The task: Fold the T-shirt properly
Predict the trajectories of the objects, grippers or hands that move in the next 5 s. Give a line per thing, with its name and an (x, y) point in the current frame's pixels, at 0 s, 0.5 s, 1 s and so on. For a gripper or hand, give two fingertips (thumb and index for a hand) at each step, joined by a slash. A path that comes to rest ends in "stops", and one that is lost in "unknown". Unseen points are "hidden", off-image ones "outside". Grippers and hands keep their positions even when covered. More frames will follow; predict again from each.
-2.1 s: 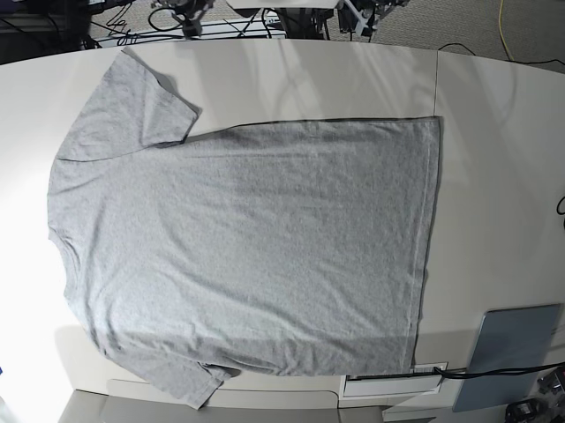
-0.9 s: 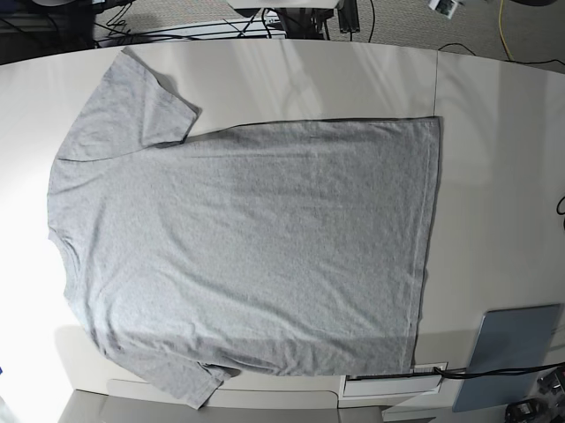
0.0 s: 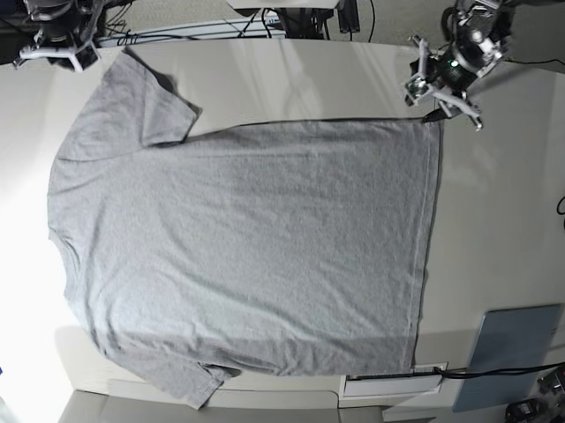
grey T-shirt: (235, 241) (234, 241) (234, 242) (234, 242) (234, 243) (234, 244) (235, 245) (238, 225) (242, 193) (247, 196) (250, 209)
robot's left gripper: (422, 124)/(410, 107) (419, 148)/(407, 132) (408, 144)/(407, 143) (408, 145)/(408, 144) (411, 147)/(410, 146) (411, 147)/(410, 146) (411, 147)/(410, 146) (428, 108)/(427, 107) (427, 68)/(426, 67) (438, 68)/(438, 67) (450, 123)/(449, 122)
robot's right gripper: (78, 52)/(70, 57) (79, 69)/(71, 74) (80, 70)/(62, 88) (62, 83)/(48, 107) (86, 89)/(76, 112) (98, 113)/(89, 136) (104, 118)/(103, 120) (94, 95)/(93, 96) (81, 45)/(80, 47) (75, 74)/(74, 76) (76, 131)/(75, 133)

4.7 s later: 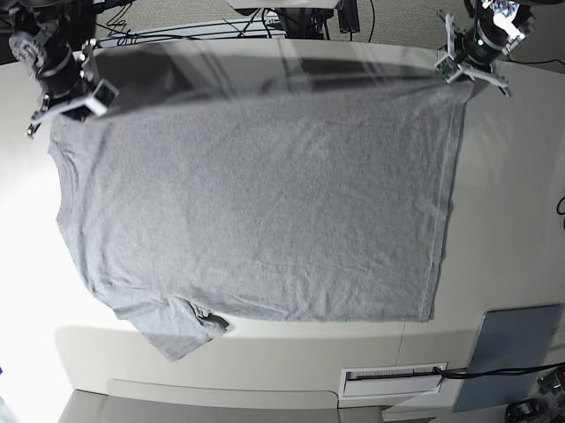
grey T-shirt: (251, 202) (250, 214) (248, 221) (246, 223) (246, 224) (245, 224) (244, 225) (243, 213) (241, 188) (247, 160) (267, 152)
robot's left gripper: (450, 81)/(449, 80) (446, 137)/(445, 136) (437, 164)/(436, 163) (441, 177)/(440, 176) (443, 195)/(442, 194) (460, 198)/(440, 186) (435, 176)/(433, 176) (436, 169)/(435, 169) (438, 124)/(436, 124) (428, 77)/(426, 77) (440, 71)/(438, 70)
robot's right gripper: (74, 109)/(73, 111) (89, 150)/(88, 151) (94, 182)/(92, 183) (95, 182)/(94, 183) (98, 182)/(97, 184) (96, 181)/(82, 193) (94, 154)/(94, 155) (100, 130)/(100, 131) (91, 74)/(91, 74) (68, 65)/(68, 65) (52, 105)/(52, 105)

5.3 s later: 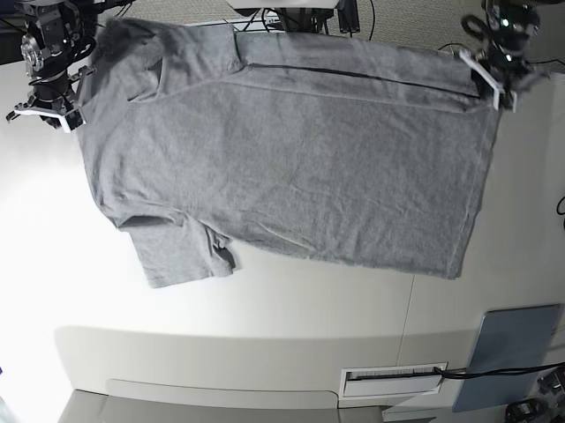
human hand: outside outside outside outside (15, 172)/(4, 159) (11, 160)/(4, 159) (7, 148)/(3, 159) (11, 152)/(4, 157) (12, 152)/(4, 154) (4, 138)/(1, 143) (4, 135)/(1, 139)
robot's left gripper: (502, 102)/(483, 99) (518, 137)/(490, 133) (497, 202)/(469, 198) (475, 269)/(450, 265) (473, 272)/(450, 271) (446, 265)/(437, 264) (459, 265)/(457, 265) (472, 275)/(451, 275) (467, 266)/(445, 267) (446, 264)/(444, 264) (442, 264)/(440, 264)
robot's right gripper: (56, 118)/(55, 118) (56, 118)/(55, 118) (76, 164)/(55, 173) (110, 193)/(88, 197) (111, 190)/(90, 194) (109, 196)/(87, 200) (102, 217)/(81, 219) (106, 202)/(85, 204) (106, 196)/(85, 198) (104, 206)/(83, 209) (129, 234)/(110, 234)

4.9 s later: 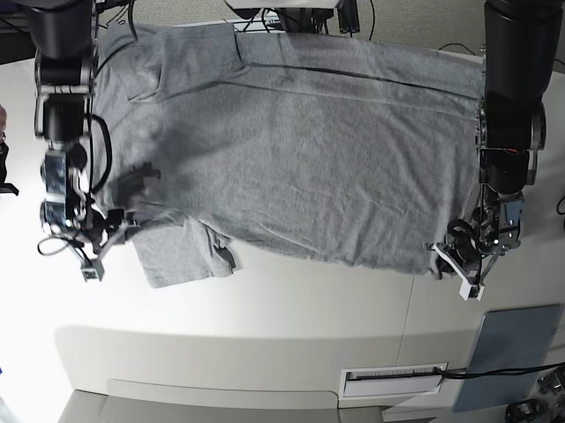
grey T-shirt: (279, 146) (279, 146) (279, 146) (279, 146) (279, 146) (279, 146) (280, 147) (281, 147) (282, 148) (287, 150) (290, 139)
human hand: (4, 135)/(1, 139) (4, 135)/(1, 139) (4, 133)/(1, 137) (4, 133)/(1, 137) (3, 134)/(1, 138) (3, 135)/(1, 139) (2, 141)/(1, 147) (2, 148)/(0, 155) (2, 154)/(0, 163) (4, 152)/(1, 164) outside
robot's left gripper: (442, 264)/(441, 264) (442, 264)/(440, 264) (442, 264)/(440, 264) (442, 264)/(440, 264) (442, 264)/(440, 264) (442, 264)/(440, 264) (443, 266)/(441, 266) (455, 266)/(454, 266) (458, 283)/(456, 283) (459, 274)/(458, 274) (477, 263)/(475, 262)
robot's right gripper: (125, 229)/(106, 231) (153, 240)/(135, 240) (145, 236)/(144, 236) (148, 250)/(147, 250) (154, 241)/(132, 245) (153, 236)/(151, 237) (150, 263)/(149, 264) (150, 254)/(149, 254) (153, 236)/(152, 236) (150, 237)/(149, 237) (146, 222)/(145, 223)

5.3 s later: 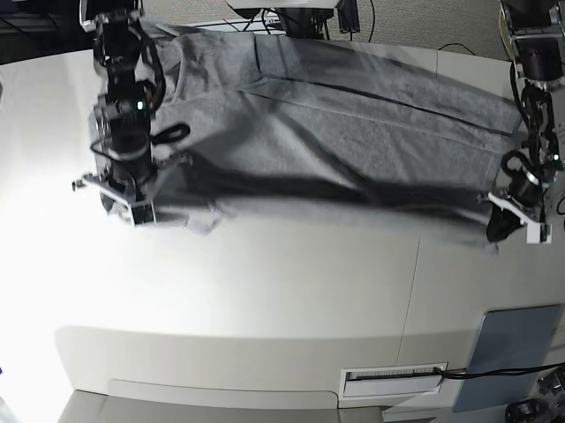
grey T-shirt: (292, 133) (294, 121) (295, 115) (295, 115) (295, 113) (298, 113) (298, 113) (298, 113) (310, 113) (324, 111) (302, 106)
human hand: outside (4, 62)/(0, 74) (7, 53)/(1, 66) (10, 48)/(3, 59) (12, 39)/(4, 50) (12, 60)/(3, 53) (29, 53)/(12, 43) (30, 42)/(12, 36) (19, 37)/(4, 51) outside outside
robot's left gripper: (494, 246)/(492, 246) (493, 214)/(491, 214) (502, 195)/(501, 195) (502, 189)/(500, 189) (503, 182)/(501, 182) (523, 187)/(506, 184) (512, 174)/(495, 172) (515, 162)/(500, 163) (502, 164)/(500, 164) (524, 179)/(521, 179) (425, 158)/(423, 157)
robot's right gripper: (140, 204)/(139, 205) (134, 151)/(133, 152) (139, 103)/(138, 103) (140, 94)/(139, 94) (143, 86)/(133, 88) (158, 90)/(141, 94) (162, 95)/(145, 99) (162, 95)/(145, 99) (163, 98)/(146, 102) (164, 114)/(147, 118) (162, 128)/(145, 132)

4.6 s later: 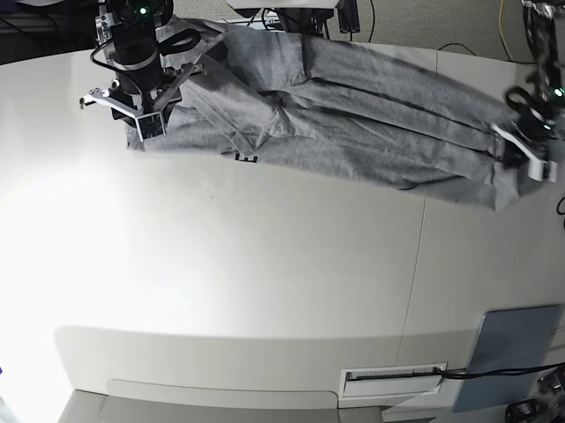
grey T-shirt: (327, 111) (296, 105) (287, 104) (282, 103) (282, 103) (282, 103) (282, 103) (280, 104) (277, 112) (277, 137) (277, 137)
robot's left gripper: (511, 172)/(508, 172) (402, 148)/(399, 147) (326, 120)/(323, 119) (297, 136)/(276, 117) (368, 140)/(368, 139) (318, 138)/(318, 138) (277, 163)/(276, 163) (344, 142)/(329, 131) (345, 146)/(331, 138) (352, 170)/(337, 163) (339, 178)/(325, 168)
robot's right gripper: (164, 114)/(147, 119) (162, 128)/(145, 132) (162, 128)/(145, 132) (162, 128)/(145, 132) (162, 128)/(145, 132) (162, 126)/(144, 130) (150, 122)/(132, 126) (163, 96)/(153, 99) (165, 129)/(156, 131) (168, 173)/(158, 175) (161, 125)/(129, 135)

